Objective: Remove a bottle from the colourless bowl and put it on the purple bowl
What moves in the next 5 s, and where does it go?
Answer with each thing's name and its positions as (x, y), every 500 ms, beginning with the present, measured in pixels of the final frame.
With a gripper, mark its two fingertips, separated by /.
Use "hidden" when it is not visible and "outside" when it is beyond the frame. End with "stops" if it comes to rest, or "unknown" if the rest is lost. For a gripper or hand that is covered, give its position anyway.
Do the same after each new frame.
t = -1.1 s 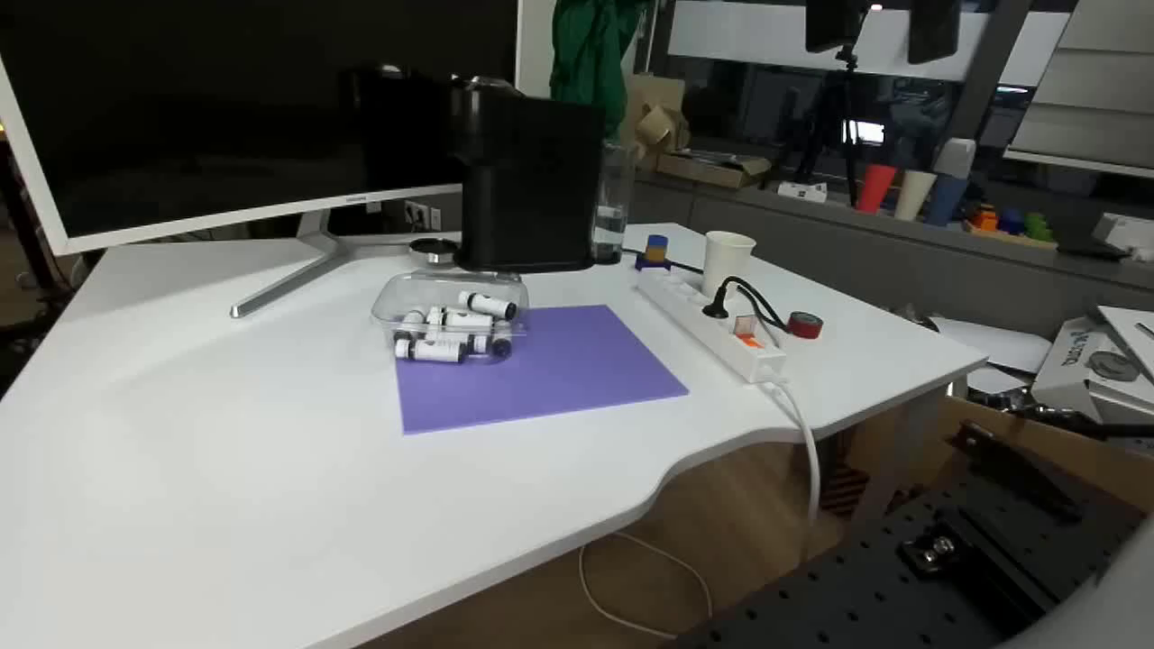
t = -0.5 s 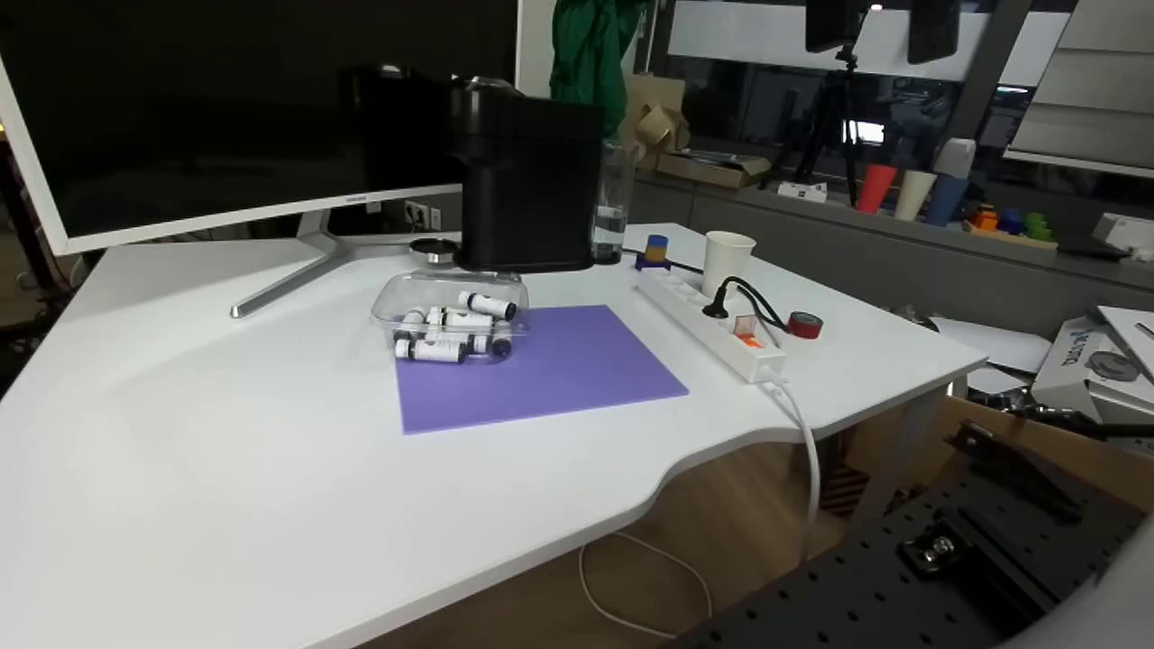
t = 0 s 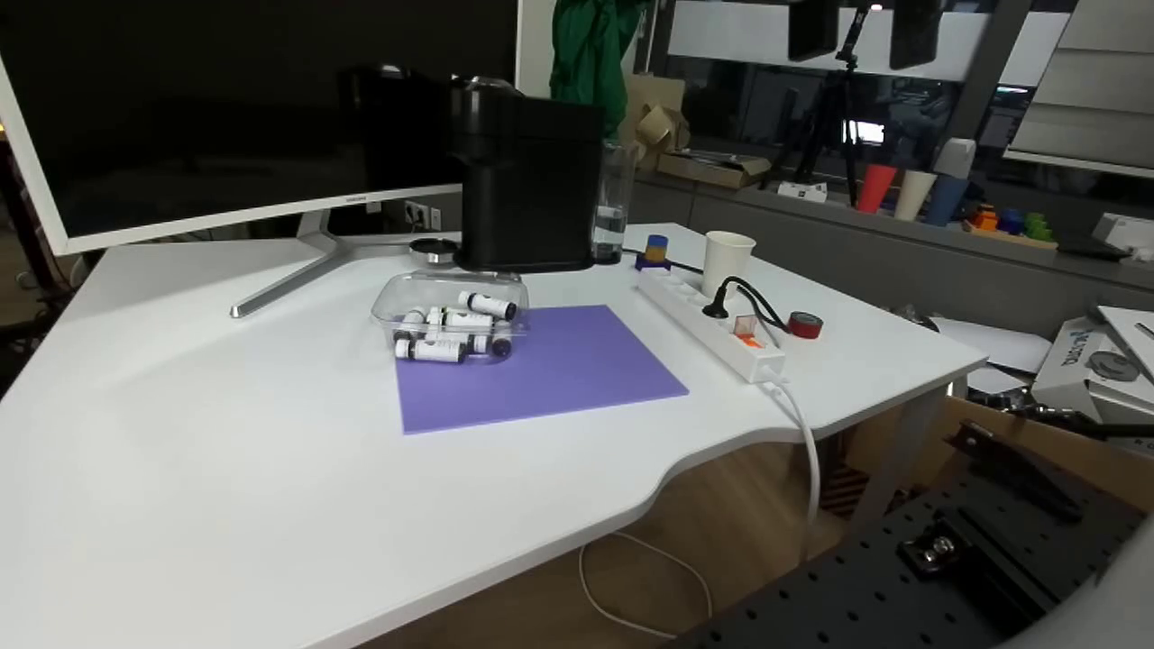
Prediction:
black two-finger gripper: (806, 58)/(909, 67) (702, 116)/(789, 111) (616, 167)/(675, 147) (567, 167)/(624, 145) (503, 209)/(552, 180) (495, 250)/(537, 216) (486, 273)/(525, 238) (474, 297)/(509, 261) (462, 321)/(494, 283) (459, 316)/(485, 287) (456, 311)/(475, 291)

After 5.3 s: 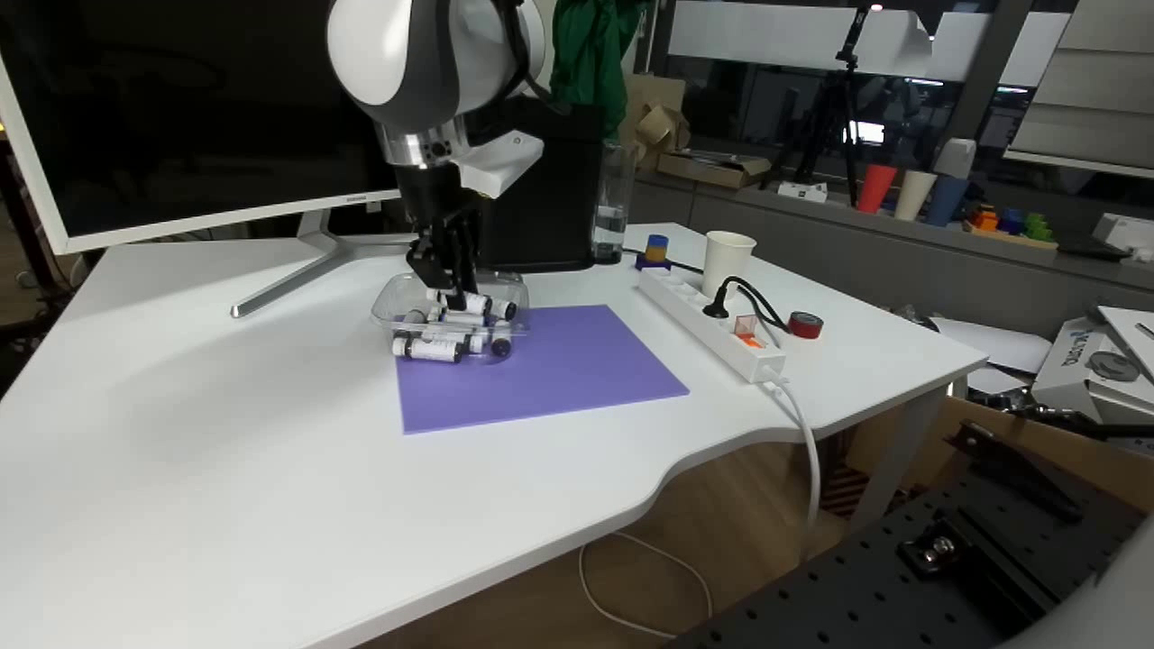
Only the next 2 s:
small white bottle with dark base: (460, 301) (519, 265) (591, 285) (591, 319) (588, 346)
black two-finger gripper: (454, 308)/(469, 294) (513, 274)/(526, 257) (584, 294)/(600, 279) (585, 327)/(603, 312) (573, 334)/(613, 310)

